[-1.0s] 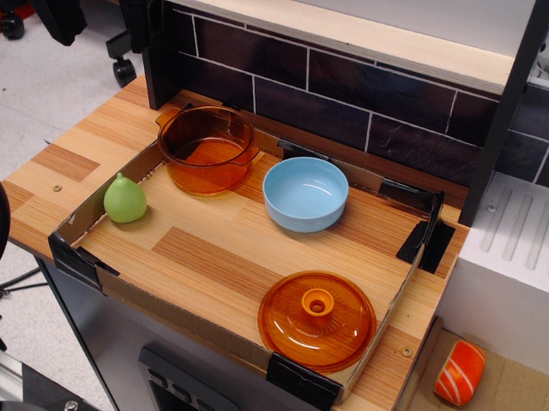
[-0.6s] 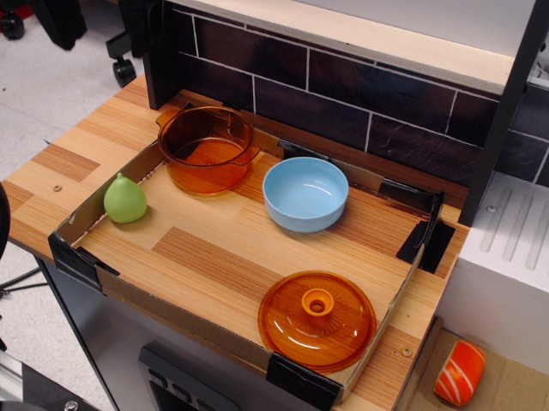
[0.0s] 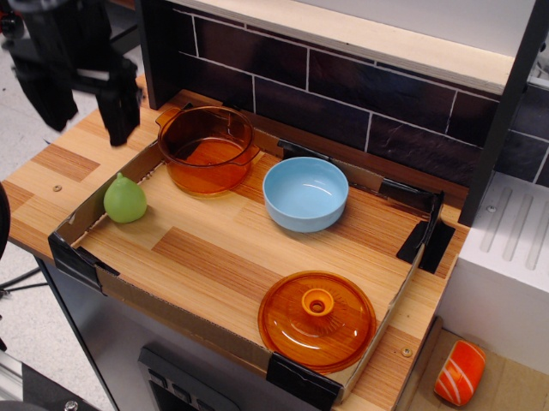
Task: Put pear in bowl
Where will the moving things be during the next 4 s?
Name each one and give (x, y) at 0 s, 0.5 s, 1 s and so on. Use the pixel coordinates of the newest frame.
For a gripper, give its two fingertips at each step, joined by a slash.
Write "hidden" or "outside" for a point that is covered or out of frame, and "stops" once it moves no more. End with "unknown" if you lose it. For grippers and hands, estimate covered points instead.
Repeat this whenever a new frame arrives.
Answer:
green pear: (125, 199) (125, 199) (125, 199) (125, 192) (124, 180) (173, 126) (245, 125) (288, 136) (303, 170)
black robot gripper: (59, 129)/(118, 145) (81, 175)/(135, 194) (92, 187)/(143, 209) (98, 194)/(145, 213) (101, 198)/(144, 211) (149, 148)/(198, 159) (218, 148)/(270, 156) (260, 159)/(311, 167) (245, 174)/(311, 185)

